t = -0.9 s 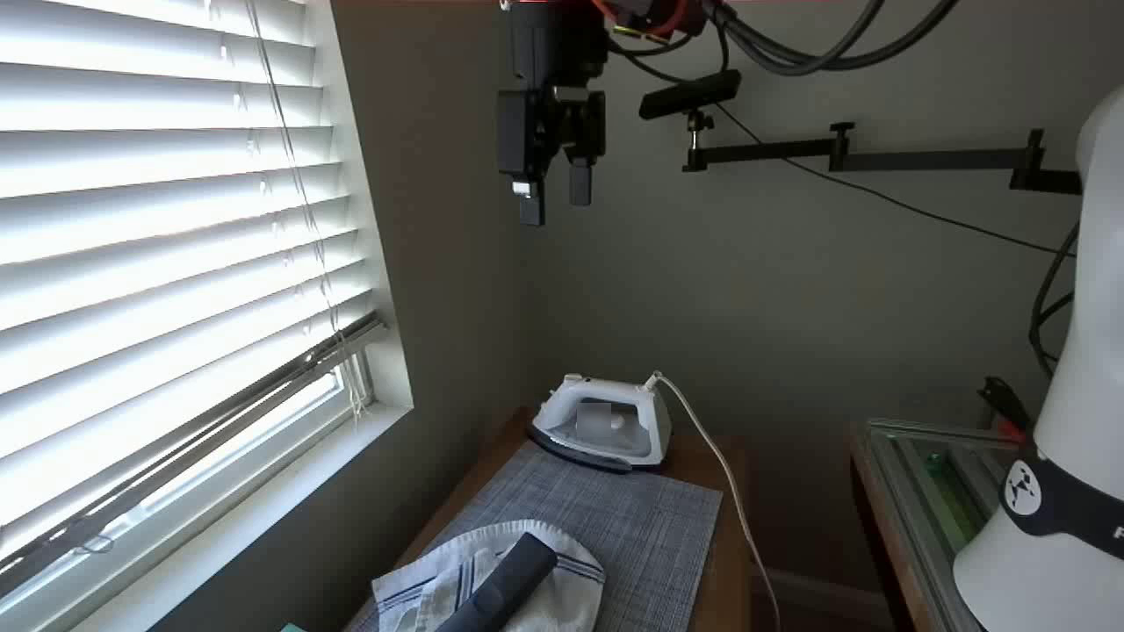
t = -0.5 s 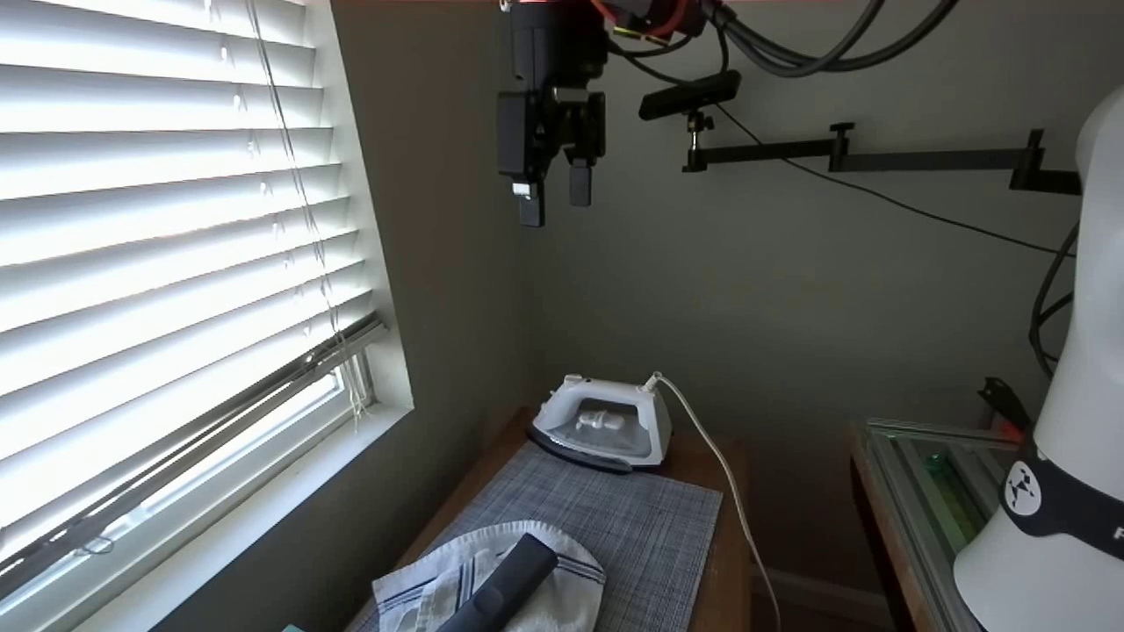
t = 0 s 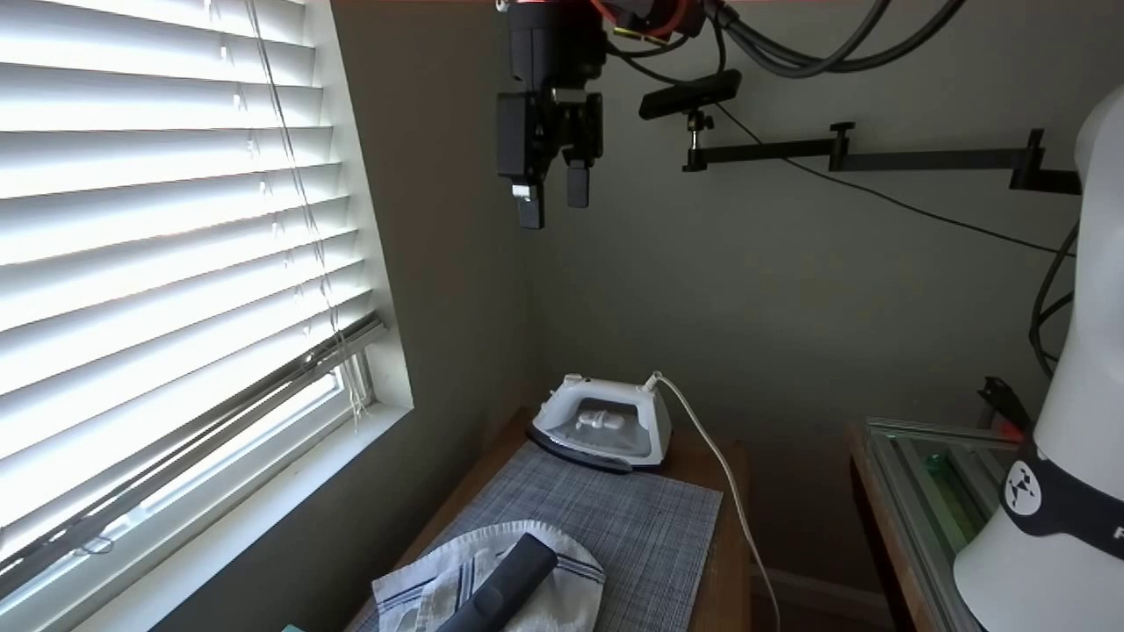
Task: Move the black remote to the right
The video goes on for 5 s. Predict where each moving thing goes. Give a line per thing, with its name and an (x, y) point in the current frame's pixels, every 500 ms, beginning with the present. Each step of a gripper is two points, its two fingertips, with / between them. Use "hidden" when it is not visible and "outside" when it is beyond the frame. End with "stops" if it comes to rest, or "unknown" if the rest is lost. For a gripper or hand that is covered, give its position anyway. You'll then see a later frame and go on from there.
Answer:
gripper: (576, 206)/(534, 227) (562, 290)/(552, 338) (545, 333)/(562, 394) (545, 357)/(570, 417) (569, 462)/(614, 518) (522, 515)/(569, 565) (502, 499)/(548, 543) (506, 503)/(554, 545) (510, 531)/(561, 573) (512, 544)/(554, 580) (511, 551)/(539, 577)

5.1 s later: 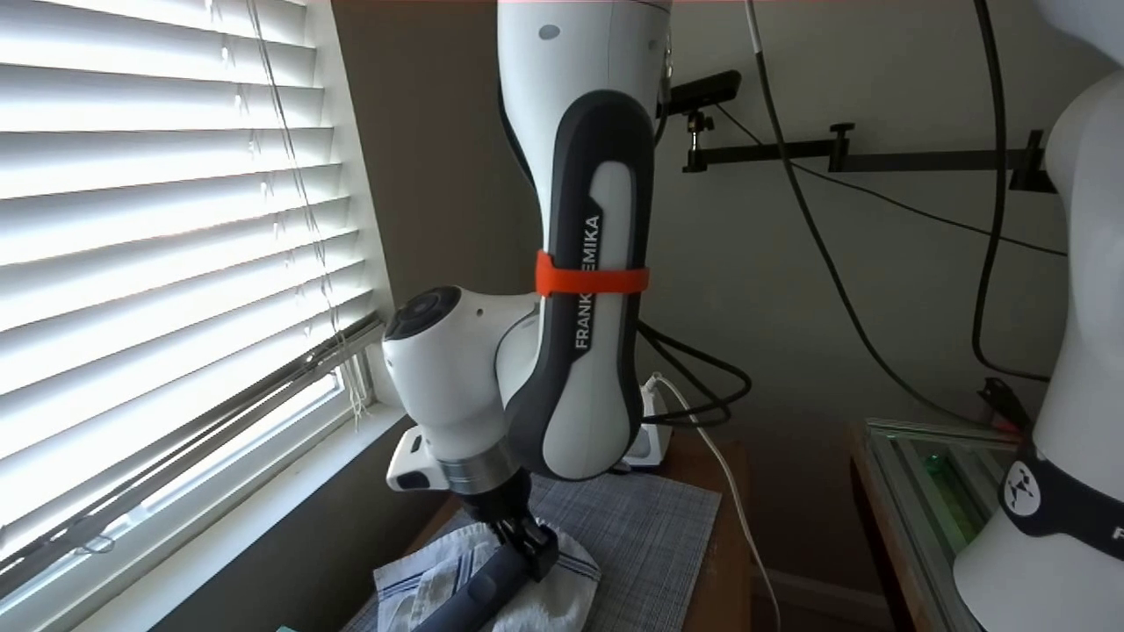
black remote: (472, 599) (472, 525) (541, 425) (564, 448) (586, 470) (605, 491) (574, 476) (559, 448) (566, 450) (574, 465) (579, 471)
gripper: (511, 546)/(538, 572) (515, 466)/(543, 488) (562, 364)/(592, 381) (591, 347)/(624, 363) (637, 398)/(663, 420) (658, 445)/(672, 469) (635, 459)/(634, 481) (612, 445)/(601, 462) (629, 445)/(616, 464) (631, 464)/(618, 486) (633, 473)/(618, 498)

